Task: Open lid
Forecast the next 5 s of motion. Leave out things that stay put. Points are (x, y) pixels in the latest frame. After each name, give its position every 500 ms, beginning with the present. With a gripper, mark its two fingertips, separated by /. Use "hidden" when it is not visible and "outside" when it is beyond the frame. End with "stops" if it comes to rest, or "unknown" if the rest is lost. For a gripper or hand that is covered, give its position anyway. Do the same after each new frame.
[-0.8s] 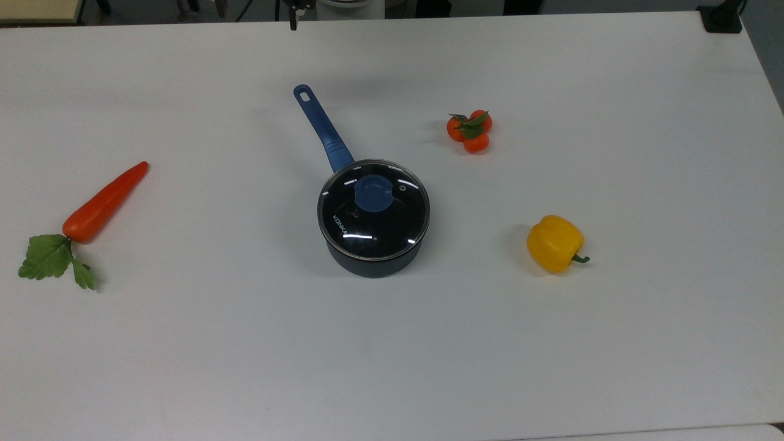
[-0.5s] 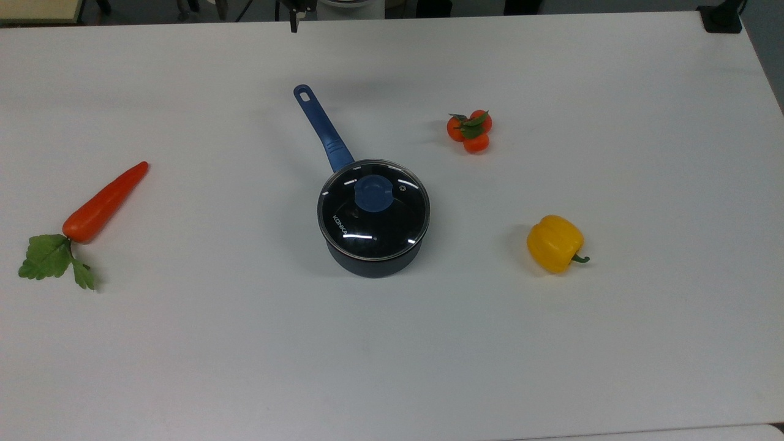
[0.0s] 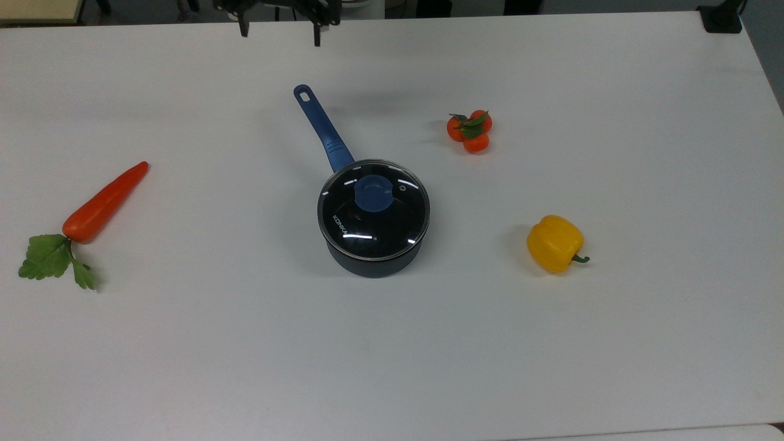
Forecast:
glass lid with blue knob: (374, 209) (374, 209) (374, 209) (374, 209) (374, 209) (374, 209) (372, 209) (372, 211) (346, 182) (241, 154) (227, 168)
gripper: (249, 32)/(315, 42) (294, 86)/(360, 89) (312, 154)/(375, 154) (331, 184)/(391, 180) (342, 191)/(403, 185) (344, 198)/(401, 191) (352, 201)/(394, 196) (354, 202)/(392, 197) (328, 163)/(369, 161) (211, 133)/(250, 137) (204, 150)/(239, 155)

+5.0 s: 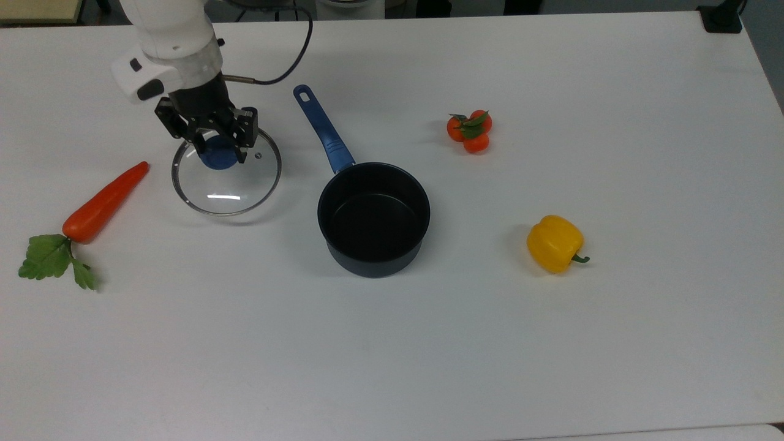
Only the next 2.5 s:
glass lid with blue knob: (227, 169) (234, 190) stops
gripper: (205, 151)/(240, 156) (215, 175)/(248, 180) (212, 173)/(253, 179) (199, 164)/(252, 172) (214, 101)/(279, 108) (292, 15)/(361, 20)

